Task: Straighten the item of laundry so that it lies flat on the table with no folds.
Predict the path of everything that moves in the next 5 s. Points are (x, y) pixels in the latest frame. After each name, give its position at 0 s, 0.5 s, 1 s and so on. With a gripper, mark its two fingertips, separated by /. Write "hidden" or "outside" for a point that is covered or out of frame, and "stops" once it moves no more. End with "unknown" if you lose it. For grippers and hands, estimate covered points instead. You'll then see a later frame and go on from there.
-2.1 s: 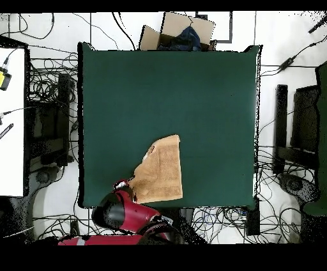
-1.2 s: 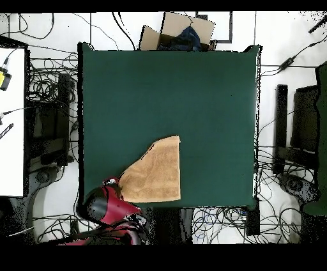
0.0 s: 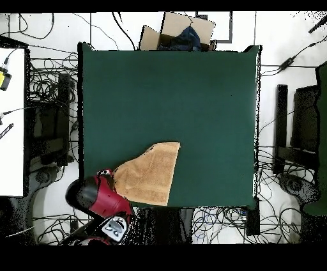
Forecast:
tan towel: (147, 175) (151, 175) (152, 175) (156, 173) (162, 172) (160, 172) (157, 171) (151, 170) (145, 168) stops
gripper: (114, 178)/(114, 178) (122, 176)/(122, 176) (114, 182)/(114, 182) (134, 164)/(134, 164) (140, 159)/(140, 159) (138, 159)/(138, 159) (128, 159)/(128, 159) (116, 165)/(116, 165) (108, 159)/(110, 163) (108, 152)/(111, 162) (112, 151)/(115, 160)

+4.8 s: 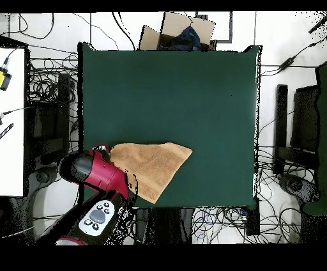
gripper: (111, 150)/(114, 160) (109, 157)/(112, 167) (97, 170)/(100, 181) (93, 167)/(96, 179) (114, 164)/(117, 176) (137, 166)/(140, 177) (147, 165)/(150, 176) (147, 163)/(150, 172) (145, 171)/(150, 179) (147, 178)/(152, 186) (148, 178)/(154, 184)

